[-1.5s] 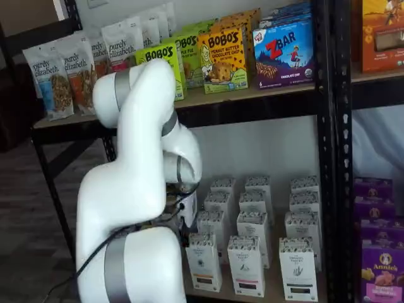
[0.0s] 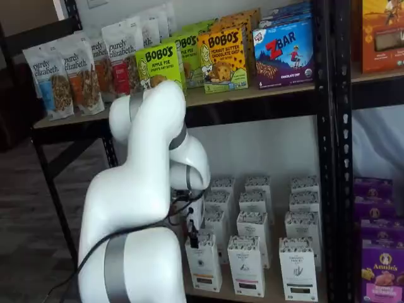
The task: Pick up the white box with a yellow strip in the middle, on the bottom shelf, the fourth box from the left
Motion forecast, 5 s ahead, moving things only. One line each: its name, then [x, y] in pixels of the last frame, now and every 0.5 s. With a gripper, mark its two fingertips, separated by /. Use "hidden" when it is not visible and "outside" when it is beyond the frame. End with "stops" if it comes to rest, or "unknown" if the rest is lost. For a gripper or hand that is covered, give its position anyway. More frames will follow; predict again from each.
gripper: [195, 241]/[200, 223] [199, 241]/[204, 223] [201, 243]/[207, 226] [202, 247]/[207, 230] [201, 251]/[206, 233] [201, 253]/[206, 235] [201, 251]/[206, 237] [201, 251]/[205, 237] [202, 250]/[205, 240] [200, 251]/[204, 241] [197, 253]/[201, 242]

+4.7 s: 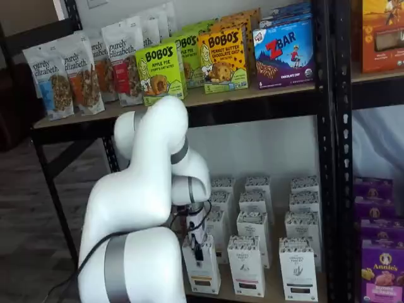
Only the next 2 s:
white box with yellow strip: [201, 264] [198, 269] [194, 272] [191, 270] [187, 269]
gripper: [199, 252]/[202, 241] [195, 256]/[199, 245] [191, 259]/[195, 247] [187, 258]/[191, 246] [182, 257]/[186, 244]

